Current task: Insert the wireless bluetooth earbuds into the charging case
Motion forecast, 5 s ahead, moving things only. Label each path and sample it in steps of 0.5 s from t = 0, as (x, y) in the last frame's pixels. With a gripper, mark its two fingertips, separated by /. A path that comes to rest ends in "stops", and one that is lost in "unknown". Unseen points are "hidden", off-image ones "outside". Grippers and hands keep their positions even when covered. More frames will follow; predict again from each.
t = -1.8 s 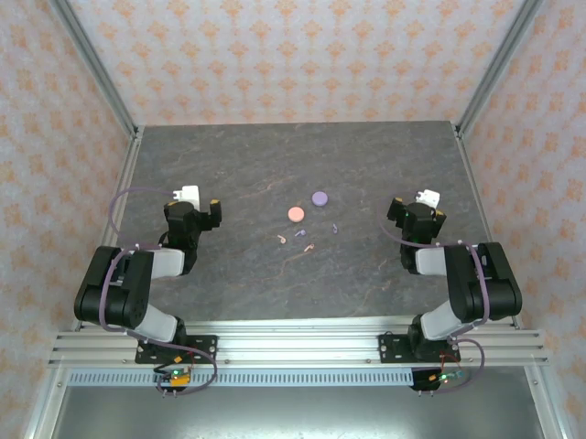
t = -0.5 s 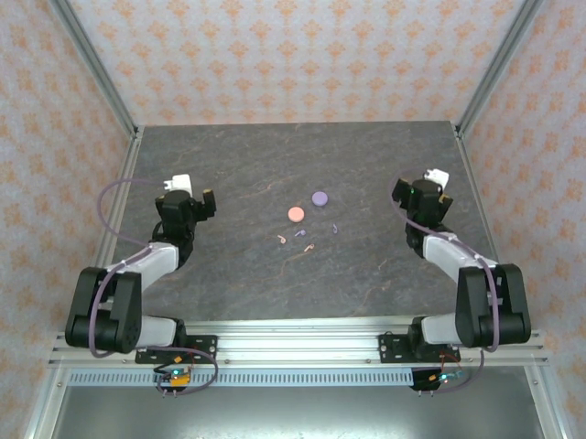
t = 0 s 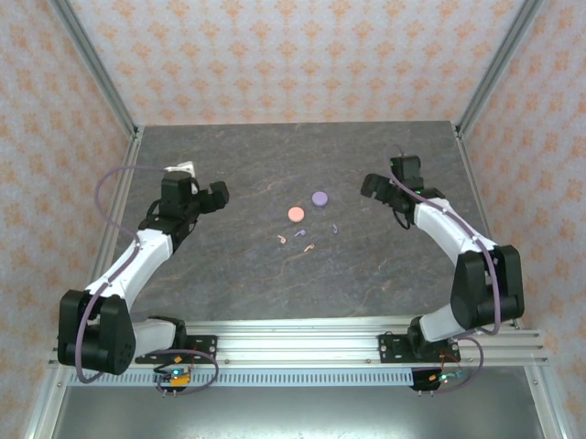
robot's left gripper: (192, 194)/(221, 188) (257, 219)/(267, 218) (285, 225)/(290, 224) (290, 225)/(293, 225) (293, 223)/(296, 223) (287, 221)/(290, 221) (281, 219)/(286, 218) (255, 209)/(265, 206) (264, 209)/(276, 204) (271, 210)/(283, 204) (279, 207)/(289, 202)
robot's right gripper: (371, 186)/(400, 196) (327, 198)/(340, 200) (311, 202)/(313, 203) (304, 202)/(306, 202) (301, 203)/(303, 204) (303, 206)/(305, 207) (301, 215)/(304, 215) (305, 205)/(308, 206) (298, 196)/(305, 199) (297, 205)/(303, 208) (297, 205)/(301, 208)

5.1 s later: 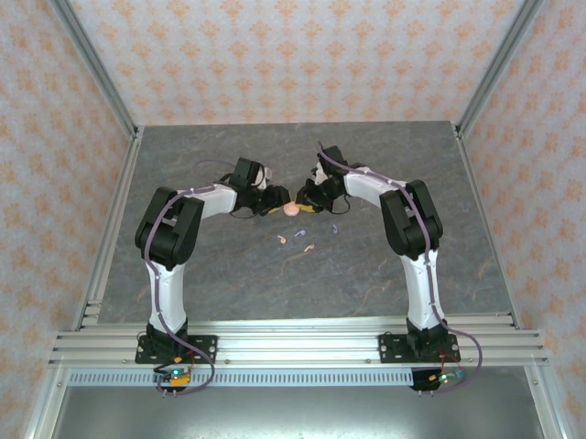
pink round charging case: (291, 209) (291, 209) (291, 209) (291, 209) (291, 209) (291, 211) (289, 206) (289, 183) (295, 169) (302, 170) (304, 171)
robot's left gripper: (280, 207)/(290, 202) (285, 208)/(292, 203) (285, 207)/(291, 202) (285, 207)/(292, 201) (285, 207)/(292, 201) (290, 210)/(294, 205) (288, 211)/(292, 208) (287, 172)/(290, 170) (295, 161)/(297, 162) (305, 165)/(307, 166) (308, 167)/(310, 168)
robot's right gripper: (297, 205)/(301, 208) (296, 205)/(300, 208) (296, 205)/(300, 208) (296, 204)/(300, 207) (296, 204)/(299, 206) (297, 206)/(299, 208) (305, 201)/(309, 204) (321, 180)/(330, 183) (310, 182)/(318, 182) (304, 182)/(310, 180) (303, 180)/(306, 178)

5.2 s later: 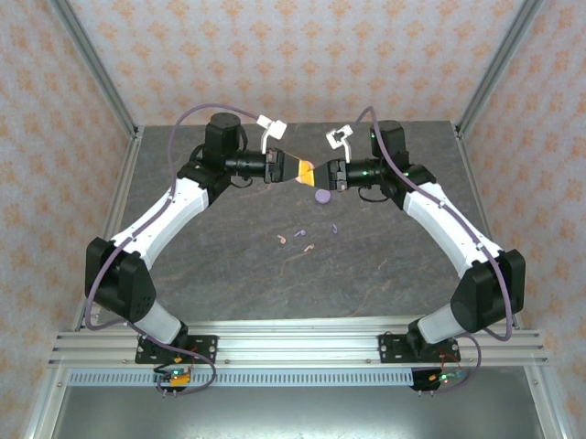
robot's left gripper: (308, 166)/(310, 168) (302, 162)/(309, 165) (299, 165)/(306, 168) (300, 166)/(303, 167) (299, 168)/(301, 169) (302, 178)/(304, 180) stops
robot's right gripper: (303, 179)/(305, 178) (306, 176)/(308, 176) (307, 175)/(308, 174) (307, 175)/(309, 174) (310, 181)/(315, 179) (311, 177)/(317, 174) (311, 181)/(314, 179) (311, 178)/(313, 178) stops

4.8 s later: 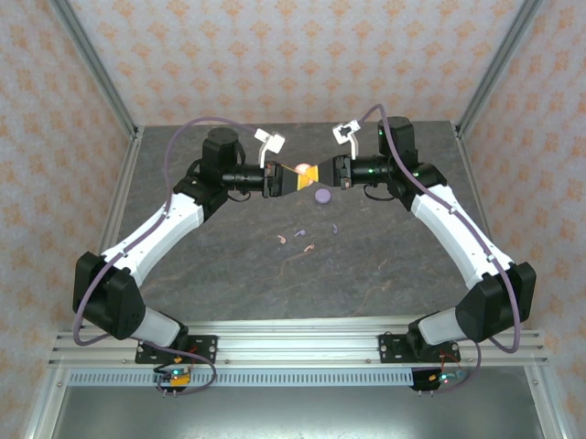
pink round charging case: (304, 175) (303, 179) (304, 188) (305, 193) (306, 194) (305, 196) (298, 202) (293, 205) (290, 206) stops
robot's left gripper: (305, 178)/(308, 180) (302, 183)/(304, 185) (303, 191)/(305, 196) (308, 194)/(310, 199) (308, 198)/(310, 202) (306, 198)/(309, 202) (299, 208)/(301, 212) (293, 210)/(296, 213) (292, 210)/(295, 214) stops
robot's right gripper: (308, 174)/(310, 173) (313, 179)/(323, 175) (314, 193)/(325, 188) (312, 195)/(324, 189) (317, 185)/(331, 182) (341, 185)/(359, 185) (330, 233)/(345, 236) (314, 245)/(327, 247) (309, 242)/(320, 244) (300, 239)/(310, 241) (303, 238)/(313, 240)

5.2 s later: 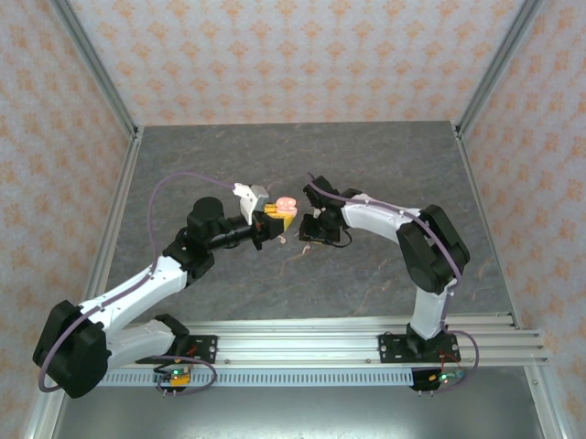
pink round charging case: (286, 208) (286, 208) (286, 208) (286, 208) (285, 209) (284, 210) (284, 212) (285, 209) (287, 207) (294, 209) (298, 208)
pink earbud: (306, 248) (306, 248) (305, 248) (304, 249) (304, 249) (304, 249) (318, 246) (324, 228) (320, 203) (314, 198) (312, 198)
robot's left gripper: (287, 212)/(290, 216) (287, 212)/(290, 216) (287, 212)/(290, 217) (287, 213)/(290, 217) (287, 212)/(290, 217) (285, 214)/(288, 218) (285, 217)/(289, 221) (286, 213)/(289, 216) (289, 211)/(292, 213) (295, 214)/(298, 217) (299, 212)/(302, 216)
robot's right gripper: (304, 239)/(315, 240) (303, 239)/(315, 242) (301, 245)/(311, 247) (300, 244)/(308, 245) (301, 246)/(308, 245) (304, 245)/(307, 245) (318, 242)/(321, 243) (326, 223)/(328, 224) (322, 197)/(324, 199) (318, 191)/(319, 193) (310, 191)/(312, 192)

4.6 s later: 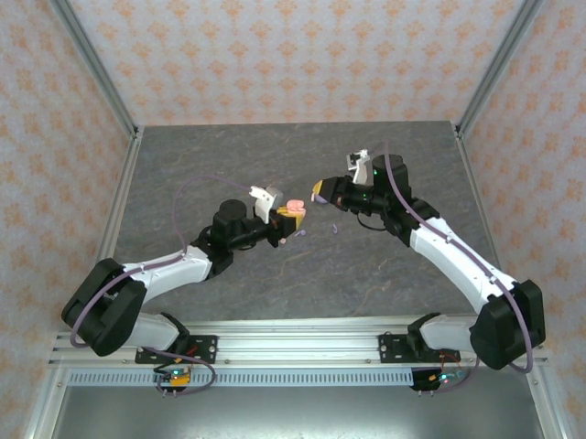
pink round charging case: (296, 209) (299, 208) (302, 207) (305, 205) (306, 204) (306, 204) (306, 203) (306, 204) (306, 205) (307, 207) (299, 205)
robot's left gripper: (296, 213)/(300, 216) (300, 212)/(303, 215) (304, 216)/(307, 219) (307, 209)/(310, 212) (308, 210)/(311, 213) (308, 210)/(311, 213) (308, 208)/(311, 211) (308, 209)/(311, 212) (309, 211)/(312, 214) (309, 211)/(312, 215) (300, 210)/(304, 214)
robot's right gripper: (316, 189)/(318, 190) (310, 191)/(313, 192) (312, 192)/(314, 193) (313, 191)/(315, 192) (313, 191)/(315, 192) (312, 191)/(315, 192) (312, 193)/(315, 194) (312, 197)/(315, 197) (310, 202)/(315, 203) (315, 205)/(327, 206) (331, 201)/(347, 203)

